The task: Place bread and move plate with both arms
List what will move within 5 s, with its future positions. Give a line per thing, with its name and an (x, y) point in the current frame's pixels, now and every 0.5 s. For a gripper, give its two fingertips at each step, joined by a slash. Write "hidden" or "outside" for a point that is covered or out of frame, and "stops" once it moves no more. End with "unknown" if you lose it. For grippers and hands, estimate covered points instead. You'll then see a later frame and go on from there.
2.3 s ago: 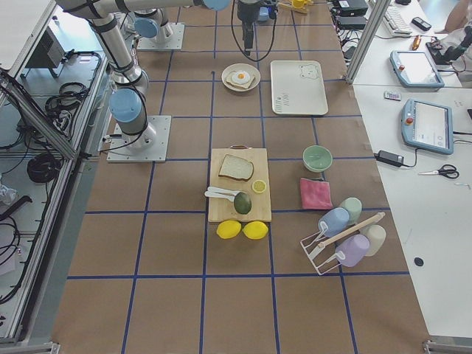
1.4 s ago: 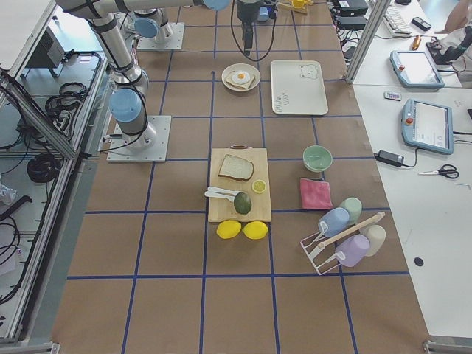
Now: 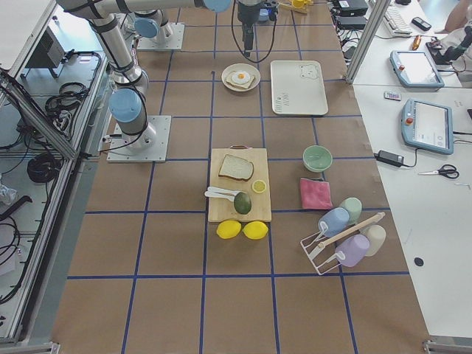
bread slice with brown crust: (236, 167) (236, 167) (236, 167) (236, 167) (236, 167) (236, 167) (236, 167) (237, 166) (239, 163) (240, 161) (246, 144)
robot's right gripper: (246, 42)/(248, 57) (251, 42)/(253, 56) (255, 59)/(255, 71) (254, 100)/(250, 112) (249, 133)/(244, 143) (248, 147)/(244, 155) (249, 156)/(245, 163) (248, 159)/(245, 164) (245, 160)/(245, 160) (247, 153)/(247, 153) (253, 135)/(253, 135)

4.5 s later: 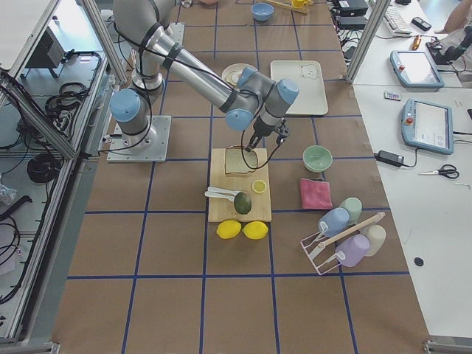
bread slice with brown crust: (240, 161) (246, 143) (251, 125) (243, 101) (235, 76) (234, 65) (238, 69) (242, 73) stops
robot's right gripper: (247, 152)/(247, 152) (253, 135)/(253, 135) (257, 116)/(257, 116) (253, 82)/(253, 82) (241, 56)/(241, 56) (238, 56)/(238, 56) (241, 61)/(241, 61) (250, 63)/(250, 63) (256, 59)/(250, 64) (259, 57)/(254, 68) (260, 57)/(260, 70)

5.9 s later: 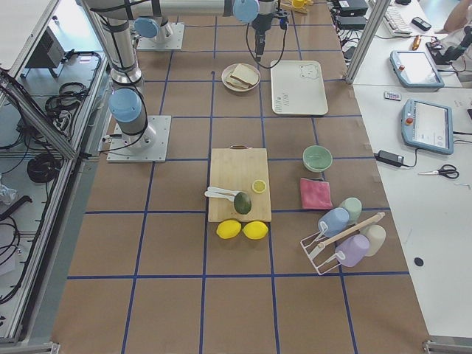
robot's left gripper: outside outside outside outside outside (253, 4)/(256, 14) (246, 36)/(249, 45) (238, 52)/(240, 60) (239, 56)/(240, 64) (239, 60)/(240, 66) (240, 64)/(240, 65)
robot's right gripper: (257, 53)/(258, 61) (252, 42)/(253, 54) (250, 44)/(254, 56) (254, 48)/(257, 60) (254, 45)/(257, 58) (254, 42)/(256, 56) (252, 40)/(254, 55) (252, 43)/(255, 56) stops

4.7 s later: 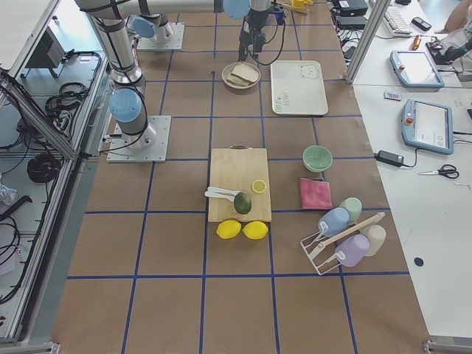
bread slice with brown crust: (246, 72) (247, 72) (258, 71) (276, 71) (292, 70) (297, 73) (302, 75) stops
round cream plate: (241, 75) (243, 75) (253, 74) (271, 74) (287, 73) (292, 75) (296, 78) stops
sandwich base bread slice: (240, 77) (242, 77) (253, 76) (270, 76) (286, 75) (291, 78) (296, 80) stops
robot's left gripper: (239, 62)/(240, 66) (240, 64)/(240, 65) (245, 62)/(245, 62) (261, 57)/(262, 57) (281, 61)/(282, 62) (292, 68)/(293, 68) (290, 67)/(292, 70) (285, 49)/(290, 55) (264, 21)/(267, 28) (248, 1)/(250, 9) outside

